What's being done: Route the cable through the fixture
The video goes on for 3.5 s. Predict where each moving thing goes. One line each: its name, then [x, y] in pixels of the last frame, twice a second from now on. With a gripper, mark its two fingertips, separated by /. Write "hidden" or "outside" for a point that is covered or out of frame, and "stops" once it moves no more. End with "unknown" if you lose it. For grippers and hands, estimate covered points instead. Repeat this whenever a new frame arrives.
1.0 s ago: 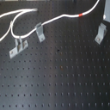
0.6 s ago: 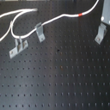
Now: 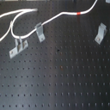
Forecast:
white cable with red band: [43, 23] [44, 22] [46, 20] [48, 18] [48, 17] [48, 17] [48, 16] [48, 16]
robot gripper: outside outside outside [94, 5]/[99, 12] [91, 7]/[97, 14] [89, 6]/[95, 15] [87, 7]/[94, 16] [86, 9]/[93, 18]

